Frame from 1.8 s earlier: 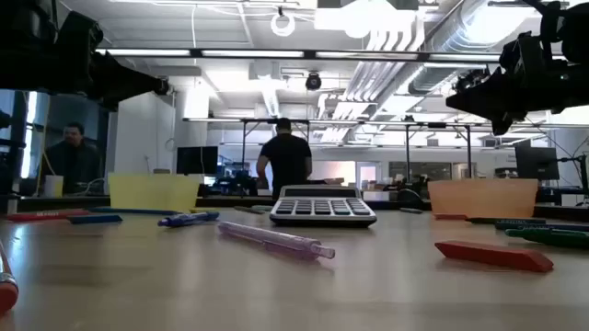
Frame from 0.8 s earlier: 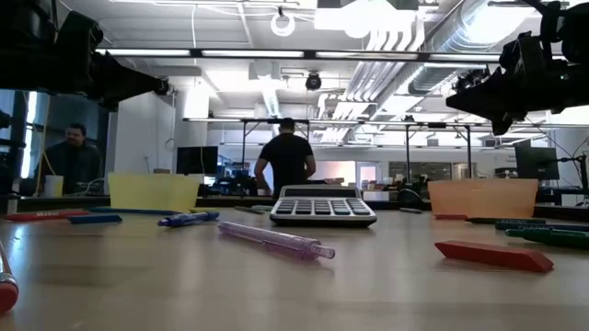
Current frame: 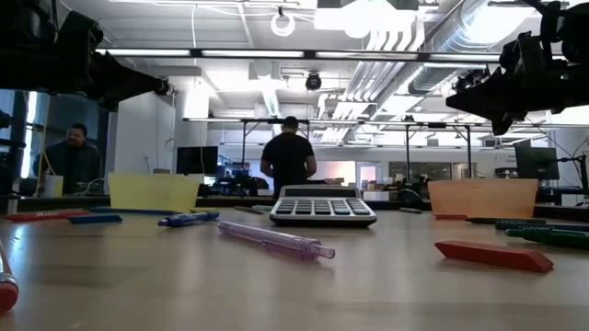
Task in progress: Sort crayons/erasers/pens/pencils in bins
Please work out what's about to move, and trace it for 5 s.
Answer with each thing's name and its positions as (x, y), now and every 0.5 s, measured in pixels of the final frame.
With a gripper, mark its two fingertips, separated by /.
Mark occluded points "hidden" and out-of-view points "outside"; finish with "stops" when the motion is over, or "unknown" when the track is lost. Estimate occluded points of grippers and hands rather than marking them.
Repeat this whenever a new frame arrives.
blue ballpoint pen: (189, 219) (189, 219) (189, 219) (189, 219) (189, 219) (189, 219) (189, 219) (189, 219) (188, 219) (179, 218) (193, 206)
robot's left gripper: (162, 84)/(162, 84) (162, 75)/(162, 75) (170, 70)/(170, 70) (183, 87)/(183, 87) (191, 113)/(191, 113) (181, 136)/(181, 136) (197, 153)/(202, 151) (187, 208)/(202, 208) (190, 223)/(199, 224) (184, 224)/(186, 225) (185, 180)/(186, 180)

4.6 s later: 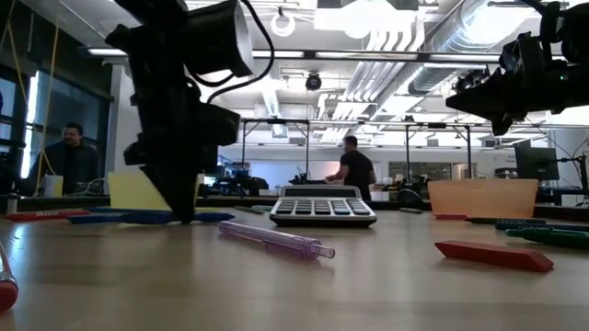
blue ballpoint pen: (177, 218) (197, 202) (217, 187) (238, 171) (259, 150) (285, 116) (319, 88) stops
robot's left gripper: (178, 220)/(179, 220) (193, 169)/(194, 169) (223, 180)/(224, 180) (249, 168)/(250, 168) (271, 141)/(271, 140) (294, 107)/(294, 106) (324, 79)/(324, 77) stops
robot's right gripper: (447, 104)/(447, 104) (447, 104)/(447, 104) (447, 104)/(447, 104) (447, 104)/(447, 104) (447, 104)/(447, 104) (446, 96)/(446, 96) (444, 77)/(444, 77) (431, 63)/(425, 78) (389, 40)/(383, 64) (328, 36)/(327, 60) (304, 44)/(305, 55)

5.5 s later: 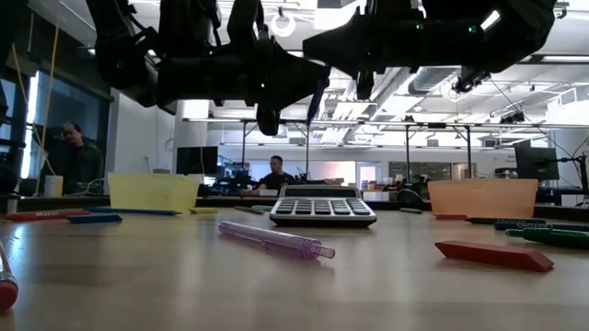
blue ballpoint pen: (322, 85) (368, 86) (414, 88) (457, 141) hidden hidden hidden hidden hidden hidden hidden
robot's left gripper: (328, 81)/(328, 73) (319, 70)/(317, 55) (299, 104)/(299, 102) (285, 89)/(285, 89) (285, 89)/(285, 89) (285, 91)/(285, 91) (285, 90)/(285, 90) (285, 90)/(285, 90) (282, 105)/(282, 104) (283, 103)/(283, 103) (282, 119)/(282, 119)
robot's right gripper: (306, 44)/(306, 45) (335, 28)/(335, 29) (396, 86)/(397, 86) (443, 154)/(444, 153) (456, 190)/(456, 189) (454, 197)/(456, 196) (454, 195)/(460, 193) (441, 145)/(441, 145) (420, 114)/(420, 114) (407, 82)/(407, 82) (384, 93)/(384, 93)

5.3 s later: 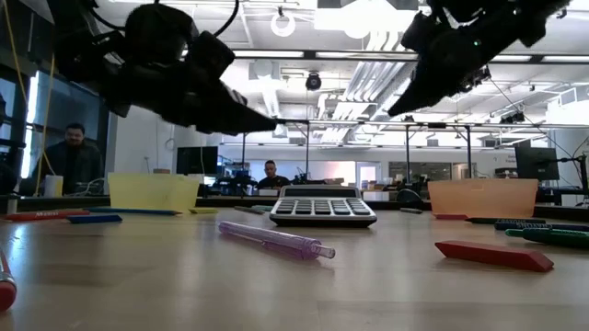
red eraser: (451, 217) (451, 217) (451, 217) (451, 217) (452, 217) (456, 212) (464, 177) (522, 139) hidden hidden hidden
robot's left gripper: (274, 126)/(274, 126) (260, 116)/(260, 116) (259, 115)/(259, 115) (258, 118)/(258, 118) (256, 118)/(256, 118) (250, 114)/(250, 114) (252, 114)/(252, 114) (255, 107)/(255, 107) stops
robot's right gripper: (392, 115)/(392, 115) (453, 159)/(453, 159) (456, 198)/(450, 196) (455, 219)/(449, 216) (460, 225)/(457, 223) (458, 210)/(457, 210) (465, 181)/(463, 182) (555, 123)/(548, 129) outside outside outside

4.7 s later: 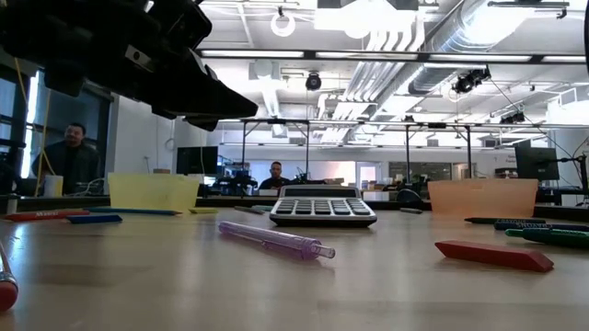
robot's left gripper: (254, 108)/(254, 108) (254, 108)/(254, 108) (254, 108)/(254, 108) (254, 108)/(254, 108) (257, 110)/(257, 110) (259, 112)/(259, 112) (263, 121)/(263, 121) (221, 150)/(221, 150) (175, 163)/(175, 163) (169, 199)/(162, 200) (172, 218)/(165, 220)
robot's right gripper: outside outside outside outside outside outside outside (388, 69)/(388, 69) stops

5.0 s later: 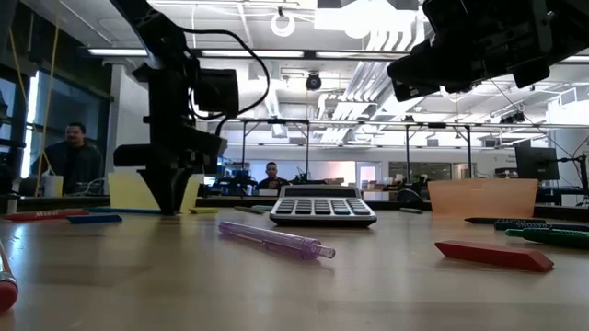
blue pencil: (134, 211) (134, 211) (153, 210) (166, 211) (168, 211) (168, 211) (167, 212) (167, 213) (167, 213) (160, 212) (161, 201)
robot's left gripper: (172, 218)/(165, 220) (168, 212)/(167, 212) (168, 179)/(168, 179) (188, 161)/(188, 161) (187, 184)/(187, 184) (183, 200)/(183, 202) (175, 212)/(175, 213) (168, 216)/(167, 216) (167, 215)/(163, 218) (162, 218)/(162, 218) (164, 201)/(164, 201)
robot's right gripper: (391, 71)/(391, 71) (391, 71)/(391, 71) (394, 82)/(394, 82) stops

